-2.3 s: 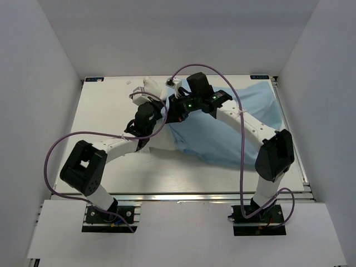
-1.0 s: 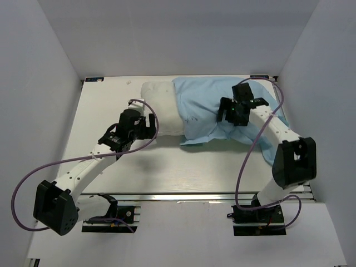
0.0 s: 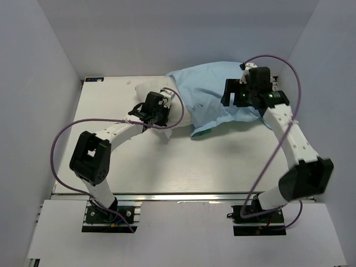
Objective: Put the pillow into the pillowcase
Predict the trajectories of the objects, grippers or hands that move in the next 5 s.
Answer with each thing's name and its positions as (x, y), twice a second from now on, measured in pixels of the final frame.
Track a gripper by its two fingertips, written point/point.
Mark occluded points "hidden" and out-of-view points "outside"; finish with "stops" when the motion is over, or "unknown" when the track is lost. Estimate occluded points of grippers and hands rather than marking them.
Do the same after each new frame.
white pillow: (193, 97) (210, 93) (211, 93) (224, 101) (222, 106) (218, 110) (220, 116) (224, 123) (226, 123) (231, 132) (234, 138)
light blue pillowcase: (222, 96) (235, 94) (236, 94) (240, 102) (244, 111) (241, 117) (244, 119) (249, 123) (250, 125) (251, 129) (251, 133)
robot's left gripper: (167, 120)/(167, 120) (183, 109)/(183, 109) (187, 107)/(187, 107) (192, 111)/(192, 111) (182, 128)/(187, 127) (153, 129)/(170, 125) (154, 119)/(168, 112) (166, 119)/(178, 112) (186, 115)/(186, 115) (191, 140)/(191, 140) (193, 147)/(193, 147)
robot's right gripper: (222, 101)/(239, 101) (204, 132)/(218, 132) (207, 125)/(207, 125) (188, 121)/(188, 121) (188, 141)/(198, 135) (207, 97)/(225, 92) (201, 106)/(214, 103) (207, 128)/(220, 127) (206, 128)/(220, 127) (214, 105)/(233, 102) (194, 108)/(209, 98)

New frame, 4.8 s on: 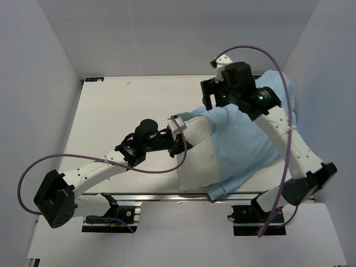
white pillow: (234, 138) (234, 138) (234, 138) (224, 127) (206, 98) (200, 99) (196, 98) (195, 98) (195, 97) (195, 95) (195, 93)
light blue pillowcase: (251, 133) (251, 133) (251, 133) (242, 122) (219, 83) (212, 83) (209, 83) stops
robot's left gripper: (193, 146)/(193, 146) (193, 147)/(193, 147) (191, 145)/(191, 145) (189, 127)/(189, 127) (191, 111)/(191, 111) (172, 115)/(176, 114) (157, 123)/(173, 122) (161, 147)/(178, 153) (178, 149)/(195, 153) (187, 142)/(187, 142) (189, 134)/(189, 134)
robot's right gripper: (203, 101)/(221, 94) (200, 114)/(215, 103) (203, 110)/(203, 110) (179, 108)/(179, 108) (165, 94)/(165, 94) (153, 97)/(165, 92) (190, 94)/(204, 87) (215, 125)/(231, 125) (221, 135)/(236, 138) (214, 140)/(227, 141) (212, 135)/(213, 135)

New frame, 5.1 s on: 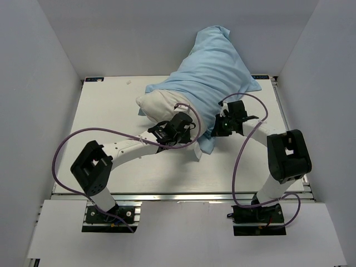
white pillow: (195, 93) (205, 102) (220, 114) (219, 118) (220, 118) (221, 118) (221, 118) (220, 118) (223, 118) stops
light blue pillowcase: (209, 83) (224, 101) (240, 115) (240, 117) (240, 117) (240, 117) (240, 117) (240, 116) (238, 116) (234, 117) (231, 116)
robot's left gripper: (188, 135)/(188, 135) (197, 125)/(197, 125) (199, 129)/(199, 129) (157, 146)/(172, 141) (154, 131)/(166, 123) (168, 124)/(173, 121) (171, 123)/(171, 123) (168, 127)/(168, 127) (178, 123)/(178, 123) (188, 118)/(188, 118) (149, 131)/(163, 124)
robot's right gripper: (211, 135)/(211, 135) (194, 150)/(194, 150) (194, 158)/(195, 157) (200, 150)/(212, 143) (181, 108)/(191, 102) (189, 107)/(192, 105) (193, 111)/(198, 107) (198, 107)/(198, 107) (161, 105)/(161, 105) (173, 107)/(173, 107) (171, 124)/(183, 114)

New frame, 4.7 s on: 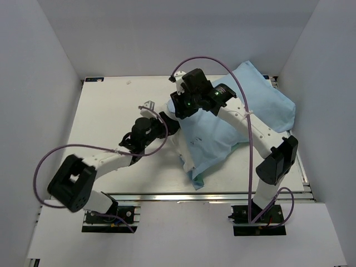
white pillow: (225, 117) (225, 117) (224, 117) (223, 109) (224, 105) (224, 102) (225, 101) (225, 104) (226, 106) (229, 105) (230, 103)
robot's left gripper: (172, 126)/(181, 123) (133, 147)/(147, 137) (129, 154)/(144, 144) (137, 145)/(152, 139) (167, 117)/(180, 114) (180, 120)/(192, 116) (182, 119)/(197, 117) (167, 127)/(171, 126) (140, 121)/(152, 118) (169, 129)/(184, 128) (176, 123)/(191, 120)
robot's right gripper: (176, 115)/(181, 112) (167, 136)/(179, 121) (175, 141)/(184, 127) (184, 113)/(184, 113) (195, 95)/(195, 95) (193, 92)/(194, 91) (195, 94)/(195, 94) (200, 96)/(200, 96) (197, 111)/(197, 110) (197, 105)/(198, 105) (198, 100)/(198, 99)

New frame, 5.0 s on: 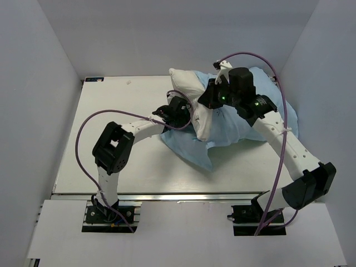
white pillow: (230, 103) (223, 106) (216, 108) (212, 108) (210, 109) (208, 109) (208, 109) (207, 109) (207, 108) (207, 107) (204, 106)
light blue pillowcase: (230, 115) (224, 115) (217, 116) (212, 117) (208, 118) (207, 118) (207, 118) (206, 117) (204, 113) (203, 110) (205, 109)
robot's left gripper: (176, 123)/(191, 120) (184, 119)/(184, 119) (160, 118)/(160, 118) (151, 125)/(151, 125) (150, 129)/(151, 129) (147, 139)/(155, 137) (153, 137)/(160, 133) (149, 127)/(149, 127) (129, 117)/(129, 117) (140, 95)/(140, 95) (155, 104)/(155, 104)
robot's right gripper: (198, 100)/(198, 99) (198, 102)/(199, 102) (195, 112)/(195, 112) (194, 116)/(194, 116) (184, 125)/(184, 125) (179, 126)/(179, 126) (177, 124)/(178, 124) (180, 125)/(180, 125) (183, 126)/(183, 125) (181, 126)/(181, 126) (164, 116)/(164, 116)

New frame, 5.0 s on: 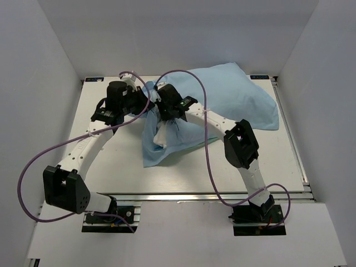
white pillow: (203, 106) (202, 107) (202, 107) (201, 107) (195, 104) (189, 106) (186, 108) (186, 108) (186, 109) (184, 110) (181, 112)
light blue pillowcase: (205, 108) (201, 110) (200, 110) (199, 110) (194, 107) (189, 109) (184, 113) (184, 114) (183, 114) (181, 114) (179, 117)
robot's left gripper: (153, 105)/(154, 104) (133, 134)/(148, 127) (137, 145)/(150, 138) (145, 137)/(145, 137) (144, 135)/(144, 135) (145, 124)/(145, 124) (132, 129)/(132, 129) (129, 136)/(129, 136) (128, 134)/(128, 134) (131, 123)/(134, 121) (115, 138)/(131, 129)
robot's right gripper: (163, 116)/(163, 116) (151, 122)/(164, 114) (158, 136)/(170, 125) (164, 133)/(166, 131) (159, 119)/(159, 119) (146, 131)/(151, 129) (145, 127)/(156, 119) (149, 129)/(150, 128) (145, 147)/(145, 147) (139, 136)/(144, 132) (181, 95)/(194, 93)

